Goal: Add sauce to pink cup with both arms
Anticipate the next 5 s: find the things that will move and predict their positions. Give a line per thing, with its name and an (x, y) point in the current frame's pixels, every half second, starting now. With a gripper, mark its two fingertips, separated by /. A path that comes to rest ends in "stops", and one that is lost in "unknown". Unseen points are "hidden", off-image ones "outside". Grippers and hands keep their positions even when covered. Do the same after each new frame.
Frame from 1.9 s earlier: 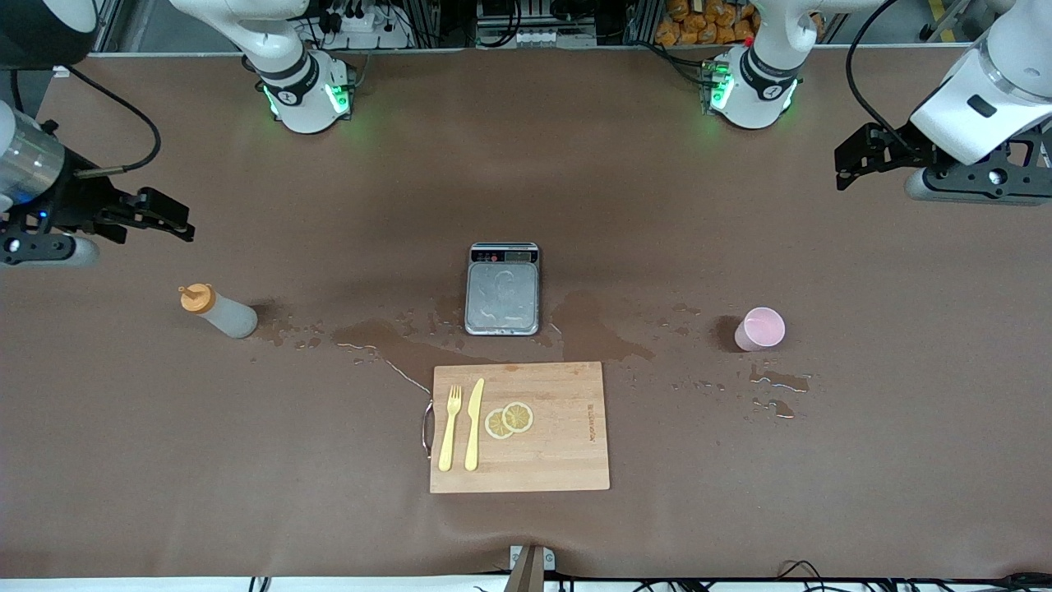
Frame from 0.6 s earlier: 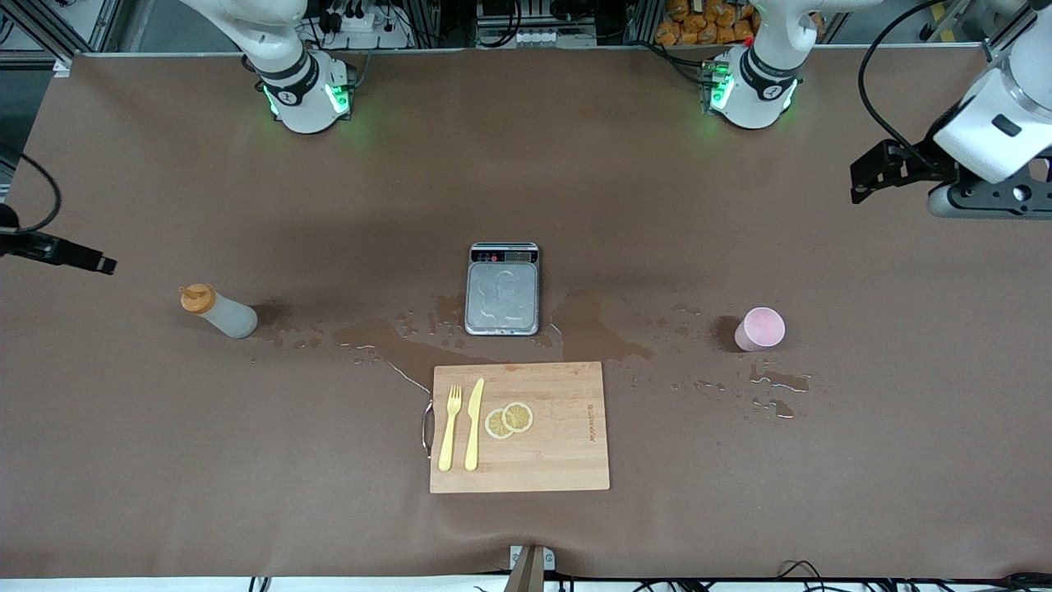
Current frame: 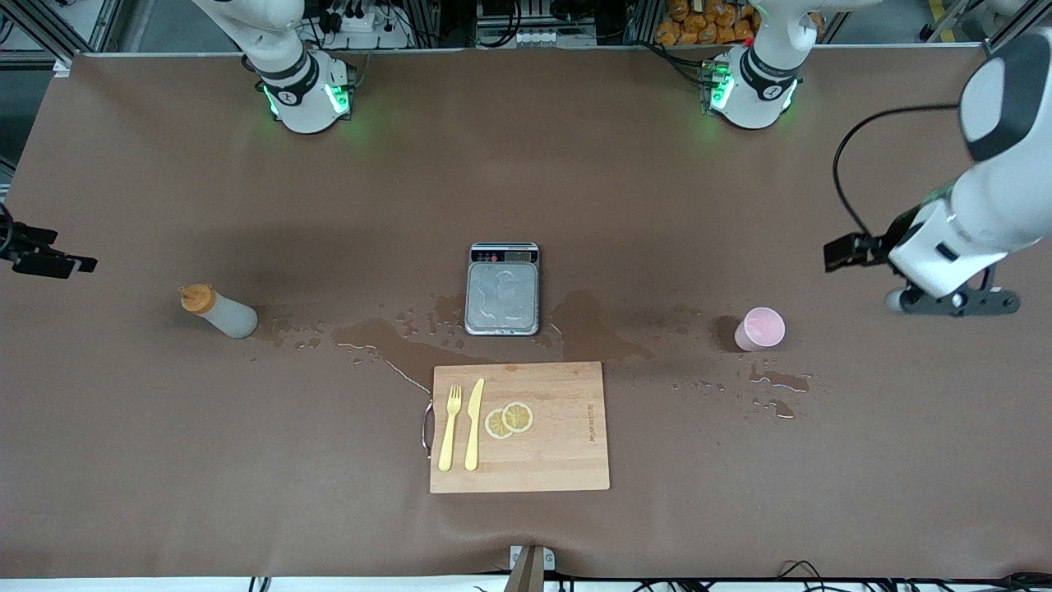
robot's left gripper: (830, 266)/(892, 267) (792, 317)/(845, 318) (774, 328)/(823, 328) (773, 324)/(821, 324) (765, 329)/(812, 330) (764, 336)/(810, 336) (759, 333)/(803, 333) (764, 326)/(784, 326) (773, 327)/(775, 327) (795, 338)/(797, 337) (775, 332)/(777, 332)
robot's right gripper: (56, 239)/(93, 264) (78, 243)/(91, 280) (119, 259)/(121, 298) (147, 270)/(150, 312) (182, 282)/(184, 323) (200, 288)/(200, 329) (210, 290)/(210, 332) (220, 294)/(220, 335) (228, 298)/(228, 333) (235, 305)/(235, 326) (241, 311)/(242, 330)

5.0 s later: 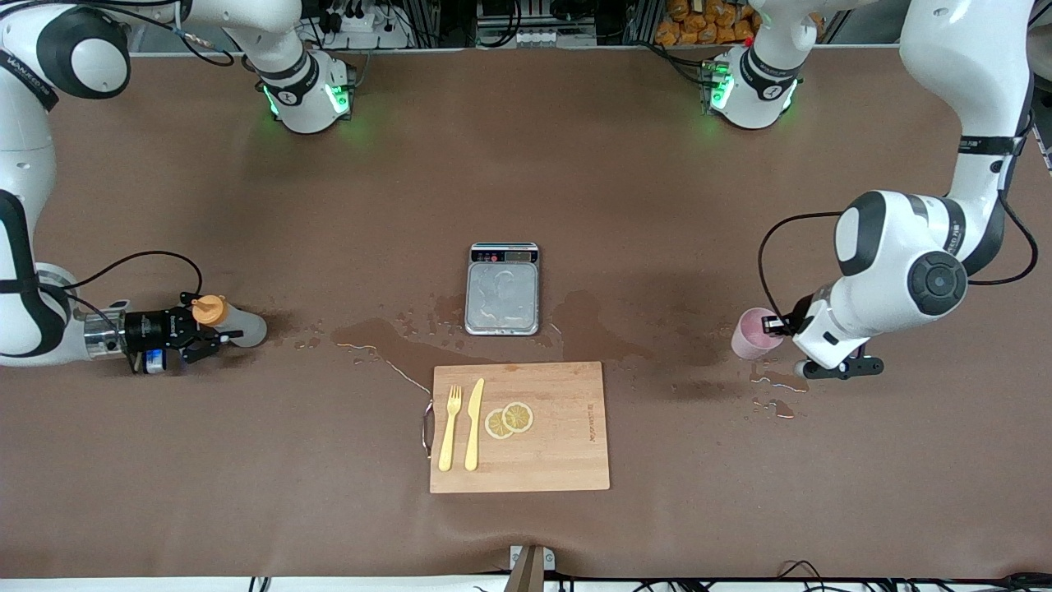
squeeze bottle with orange cap: (230, 322) (222, 329) (223, 334) (232, 337) (241, 340) (269, 333) (297, 327) (320, 320) (347, 308) (370, 290) (383, 276)
pink cup: (758, 332) (708, 324) (655, 315) (598, 305) (541, 295) (512, 293) (499, 290) stops
robot's left gripper: (772, 331)/(775, 331) (728, 324)/(730, 323) (657, 305)/(659, 305) (591, 289)/(593, 288) (552, 284)/(554, 283) (527, 288)/(529, 288) (512, 279)/(515, 278) (507, 282)/(514, 279) (489, 292)/(526, 278) (518, 295)/(563, 282) (603, 306)/(654, 299)
robot's right gripper: (241, 312)/(242, 331) (235, 319)/(238, 339) (215, 325)/(219, 346) (211, 332)/(216, 354) (231, 331)/(235, 357) (269, 321)/(272, 345) (289, 314)/(290, 338) (309, 307)/(310, 330) (331, 297)/(330, 320) (352, 276)/(351, 297) (365, 259)/(363, 279)

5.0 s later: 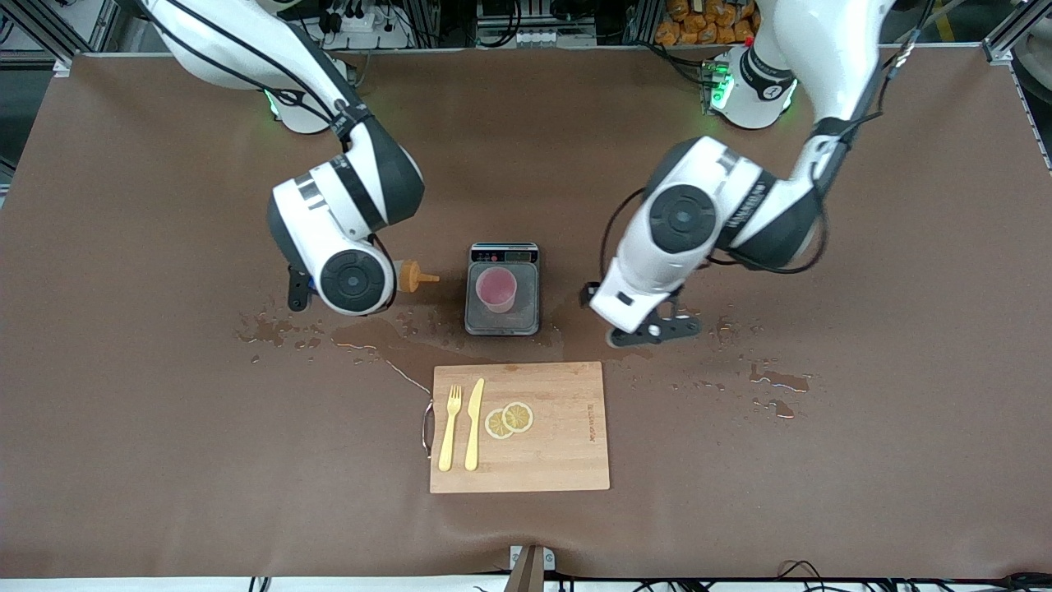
squeeze bottle with orange cap: (383, 276) hidden hidden (394, 268) (375, 269) (330, 283) (271, 292) (229, 298) (210, 299) (218, 298) (224, 298)
robot's left gripper: (595, 305)/(646, 297) (696, 316)/(751, 313) (761, 303)/(817, 301) (795, 284)/(854, 286) (813, 242)/(878, 245) (851, 202)/(919, 205) (868, 198)/(936, 198) stops
robot's right gripper: (364, 260)/(362, 281) (364, 245)/(362, 265) (360, 249)/(357, 268) (358, 252)/(356, 271) (352, 256)/(350, 275) (315, 267)/(318, 287) (261, 280)/(269, 299) (236, 288)/(244, 306) (216, 290)/(222, 306) (228, 289)/(233, 304) (230, 287)/(235, 302)

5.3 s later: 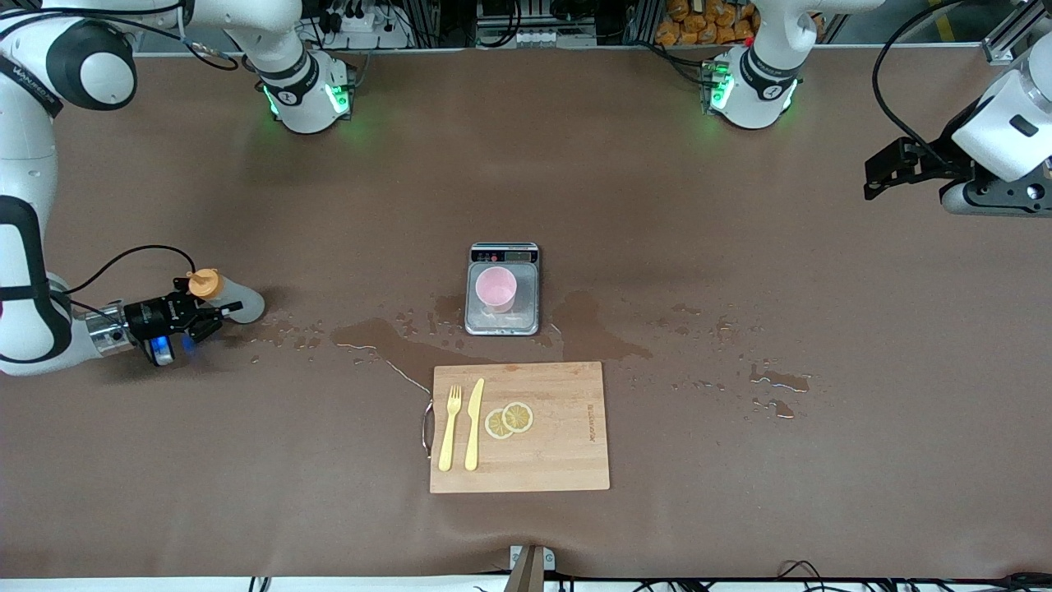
robot's right gripper: (236, 288)/(241, 303) (230, 284)/(240, 313) (209, 288)/(220, 325) (182, 291)/(198, 328) (161, 287)/(185, 324) (183, 277)/(219, 309) (213, 264)/(256, 291) (169, 255)/(218, 272) (183, 214)/(233, 226) (149, 224)/(203, 238) (130, 230)/(187, 243)

